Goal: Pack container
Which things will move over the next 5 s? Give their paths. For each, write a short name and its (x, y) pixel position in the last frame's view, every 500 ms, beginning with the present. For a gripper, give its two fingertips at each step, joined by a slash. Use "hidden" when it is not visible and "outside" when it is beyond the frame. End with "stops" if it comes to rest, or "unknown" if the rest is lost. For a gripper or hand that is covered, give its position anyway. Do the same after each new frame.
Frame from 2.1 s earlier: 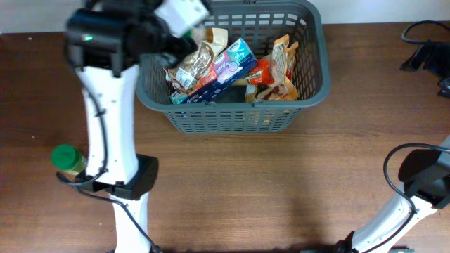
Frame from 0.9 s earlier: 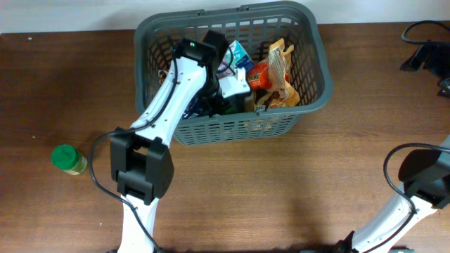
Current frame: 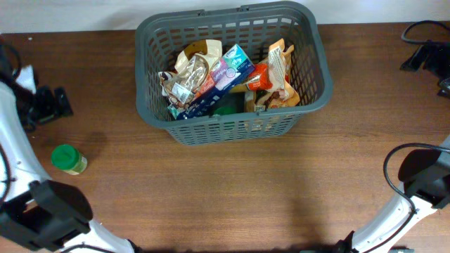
green-lidded jar: (226, 111) (226, 111) (226, 111) (226, 111) (226, 111) (226, 111) (220, 112) (212, 113) (210, 115) (215, 118) (215, 118)
green-lidded jar: (69, 160) (69, 160) (69, 160) (72, 160) (53, 116) (171, 63) (211, 71) (223, 95) (231, 111) stops
robot's left gripper: (33, 128)/(72, 112) (59, 164)/(89, 145) (57, 168)/(88, 150) (68, 172)/(92, 157) (51, 133)/(71, 122) (148, 24)/(170, 45) (221, 85)/(225, 106) (218, 99)/(221, 122) (220, 85)/(226, 120) (69, 19)/(121, 39) outside/(22, 52)

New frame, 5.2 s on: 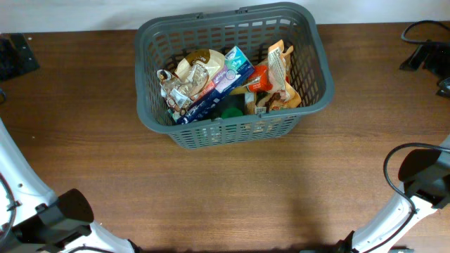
robot's left gripper: outside/(30, 54) outside/(31, 54) outside/(32, 54) outside/(32, 54) outside/(32, 54) outside/(32, 54) (65, 126)/(115, 122) (103, 144)/(149, 148) (131, 154)/(169, 162) stops
robot's right gripper: (403, 68)/(433, 90) (367, 55)/(414, 62) (358, 129)/(406, 130) (324, 161)/(359, 162) (328, 159)/(364, 162) stops

